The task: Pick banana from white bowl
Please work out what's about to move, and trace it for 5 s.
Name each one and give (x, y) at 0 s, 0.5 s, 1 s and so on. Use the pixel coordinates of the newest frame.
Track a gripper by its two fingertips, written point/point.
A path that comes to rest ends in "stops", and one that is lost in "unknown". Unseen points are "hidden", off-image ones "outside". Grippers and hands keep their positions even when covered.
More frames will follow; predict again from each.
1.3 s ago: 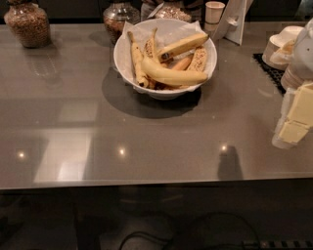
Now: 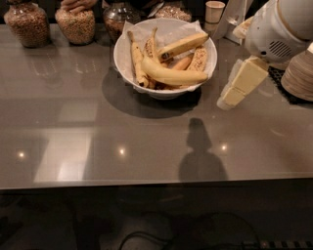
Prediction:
glass jar of pale cereal: (173, 19) (173, 19) (173, 19) (172, 8) hidden hidden hidden hidden hidden hidden hidden
robot gripper: (226, 107)/(220, 104) (201, 90)/(197, 86) (175, 81)/(171, 76) (174, 80)/(170, 76) (171, 79)/(168, 71) (166, 77)/(167, 64) (162, 76)/(165, 57) (160, 84)/(166, 59) (162, 88)/(169, 64) (166, 89)/(171, 69) (168, 87)/(172, 69)

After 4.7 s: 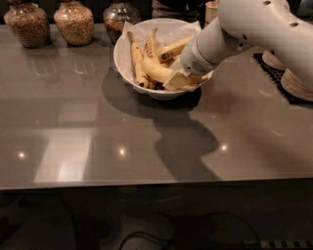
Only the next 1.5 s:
large yellow banana: (173, 74) (174, 72) (173, 66) (173, 60)
robot gripper: (167, 89)/(172, 71) (168, 86)/(172, 69) (168, 80)/(172, 63) (168, 75)/(172, 58)

